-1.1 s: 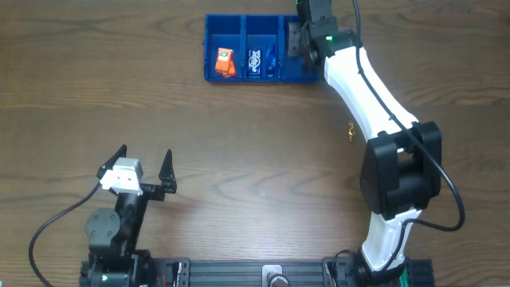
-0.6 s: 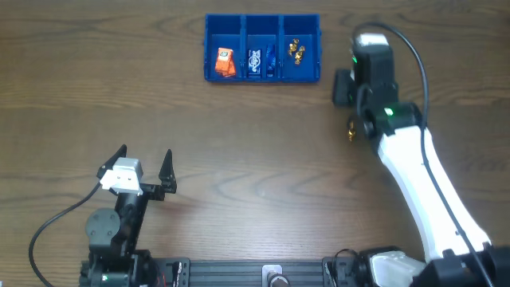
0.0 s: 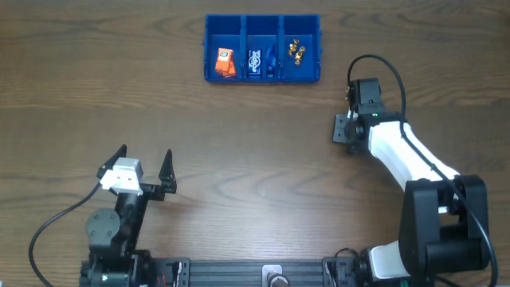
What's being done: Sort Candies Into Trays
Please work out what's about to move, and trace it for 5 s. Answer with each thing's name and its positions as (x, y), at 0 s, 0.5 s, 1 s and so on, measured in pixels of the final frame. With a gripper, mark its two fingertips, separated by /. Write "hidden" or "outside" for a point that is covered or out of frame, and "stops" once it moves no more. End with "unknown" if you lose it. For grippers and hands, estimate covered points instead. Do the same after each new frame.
robot's right gripper: (340, 128)/(359, 131) (346, 128)/(363, 132) (346, 129)/(361, 132) (351, 130)/(357, 131) (329, 123)/(334, 124) (309, 19)/(316, 20) (299, 37)/(305, 37) (284, 36)/(322, 35) (377, 82)/(427, 89) (360, 138)/(403, 140) (350, 145)/(391, 145)

